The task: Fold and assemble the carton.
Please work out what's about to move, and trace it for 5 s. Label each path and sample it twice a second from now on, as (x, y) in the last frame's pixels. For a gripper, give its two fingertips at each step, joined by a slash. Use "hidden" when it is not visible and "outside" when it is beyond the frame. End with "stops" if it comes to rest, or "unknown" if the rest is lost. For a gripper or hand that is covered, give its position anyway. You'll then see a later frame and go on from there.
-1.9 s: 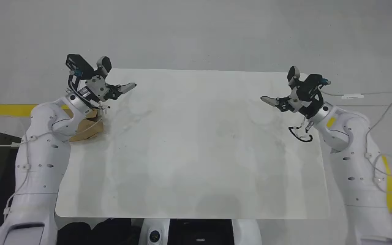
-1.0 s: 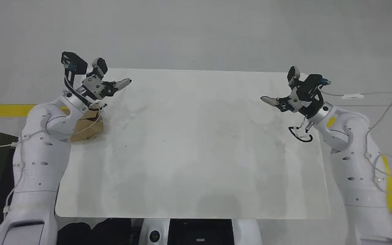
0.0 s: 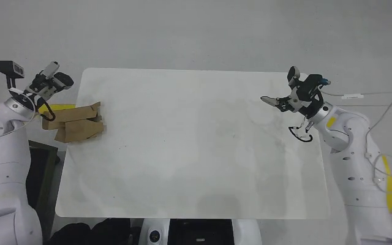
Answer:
brown cardboard carton: (75, 123) (75, 123) (75, 123) (75, 123) (74, 121) (74, 110) (96, 98) (123, 97) (156, 110) (172, 118) (174, 120)
robot's left gripper: (69, 77)/(55, 63) (30, 91)/(6, 71) (24, 116)/(12, 93) (44, 129)/(43, 106) (55, 126)/(50, 110) (48, 97)/(47, 97) (59, 67)/(59, 67) (115, 67)/(115, 67) (160, 85)/(160, 85) (181, 92)/(182, 93) (181, 92)/(181, 92)

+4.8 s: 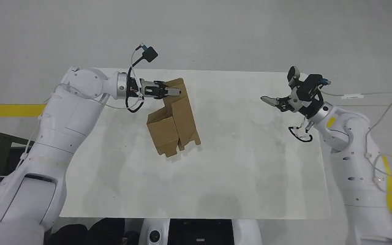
brown cardboard carton: (174, 120) (174, 120) (174, 120) (180, 127) (192, 132) (198, 133) (203, 134) (210, 125) (218, 111) (221, 106) (220, 110)
robot's left gripper: (181, 92)/(181, 92) (181, 92)/(181, 92) (181, 92)/(181, 92) (190, 101)/(190, 101) (207, 107)/(207, 108) (216, 111)/(216, 111) (220, 113)/(220, 114) (209, 90)/(212, 106) (197, 95)/(199, 116) (199, 102)/(201, 118) (200, 114)/(200, 114)
robot's right gripper: (261, 100)/(287, 69) (261, 100)/(287, 69) (261, 100)/(287, 69) (244, 117)/(259, 87) (225, 134)/(229, 107) (217, 144)/(215, 118) (207, 136)/(207, 128) (208, 129)/(208, 129) (226, 102)/(226, 102) (225, 102)/(224, 102) (228, 103)/(227, 97)

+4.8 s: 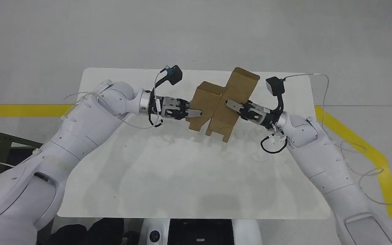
brown cardboard carton: (222, 106) (218, 115) (214, 125) (209, 137) (207, 137) (210, 128) (213, 118) (217, 107) (219, 104) (219, 104) (216, 105)
robot's left gripper: (202, 113)/(203, 114) (197, 115)/(197, 115) (195, 131)/(195, 131) (191, 141)/(191, 141) (188, 142)/(188, 143) (181, 107)/(184, 122) (188, 109)/(187, 125) (189, 107)/(185, 121) (190, 109)/(185, 123) (191, 108)/(185, 121) (189, 107)/(185, 115)
robot's right gripper: (226, 101)/(226, 101) (236, 110)/(238, 95) (238, 124)/(233, 108) (236, 124)/(234, 112) (227, 126)/(227, 126) (236, 114)/(236, 114) (242, 102)/(242, 102) stops

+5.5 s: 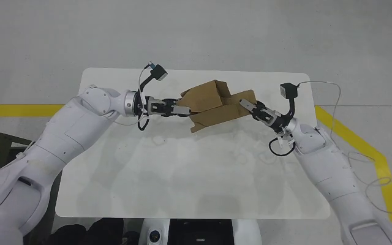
brown cardboard carton: (214, 105) (212, 106) (209, 107) (202, 115) (204, 122) (205, 124) (206, 127) (208, 129) (209, 127) (210, 125) (211, 124)
robot's left gripper: (190, 108)/(190, 111) (190, 107)/(190, 107) (190, 107)/(190, 107) (189, 114)/(189, 114) (193, 121)/(193, 122) (194, 126)/(194, 126) (194, 128)/(194, 128) (195, 131)/(195, 131) (193, 130)/(194, 133) (191, 119)/(192, 135) (194, 121)/(192, 139)
robot's right gripper: (240, 100)/(240, 100) (238, 101)/(238, 101) (244, 101)/(244, 97) (245, 123)/(237, 106) (230, 136)/(222, 118) (226, 133)/(219, 119) (217, 130)/(215, 123) (211, 135)/(209, 129) (209, 131)/(209, 131) (211, 126)/(211, 126) (212, 121)/(212, 120)

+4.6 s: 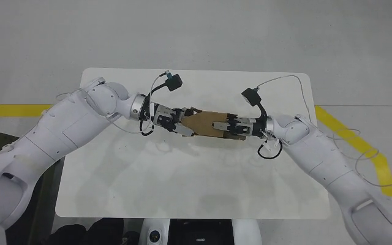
brown cardboard carton: (211, 124) (211, 123) (212, 123) (210, 124) (209, 123) (211, 119) (214, 115) (214, 111) (213, 107) (213, 102) (211, 114)
robot's left gripper: (193, 119)/(192, 135) (195, 122)/(192, 139) (201, 125)/(198, 143) (201, 122)/(198, 135) (193, 117)/(191, 126) (192, 118)/(191, 127) (193, 120)/(192, 130) (194, 126)/(194, 136) (195, 127)/(196, 137) (196, 125)/(197, 135) (182, 114)/(184, 121)
robot's right gripper: (212, 124)/(212, 124) (211, 121)/(211, 120) (208, 123)/(208, 123) (211, 122)/(211, 121) (206, 131)/(206, 130) (207, 128)/(206, 128) (214, 114)/(214, 114) (215, 109)/(215, 109) (212, 109)/(211, 109) (209, 111)/(209, 111) (216, 116)/(216, 116)

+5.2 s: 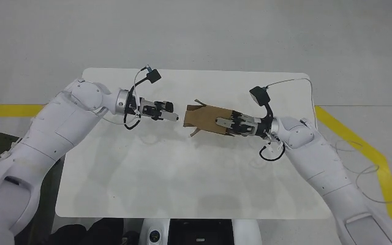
brown cardboard carton: (211, 119) (205, 121) (200, 123) (199, 125) (199, 125) (209, 111) (208, 114) (207, 118) (208, 122) (209, 128) (205, 131)
robot's left gripper: (173, 111)/(178, 119) (169, 109)/(177, 116) (174, 110)/(182, 118) (176, 109)/(184, 117) (178, 109)/(185, 117) (175, 113)/(183, 121) (176, 114)/(184, 123) (180, 116)/(188, 127) (183, 119)/(192, 131) (173, 103)/(181, 112) (176, 110)/(184, 121)
robot's right gripper: (215, 120)/(215, 120) (209, 124)/(209, 124) (206, 125)/(205, 124) (201, 128)/(201, 128) (199, 130)/(199, 130) (211, 113)/(211, 112) (208, 117)/(208, 116) (204, 123)/(204, 123) (205, 123)/(205, 123) (205, 134)/(205, 134) (204, 134)/(204, 134)

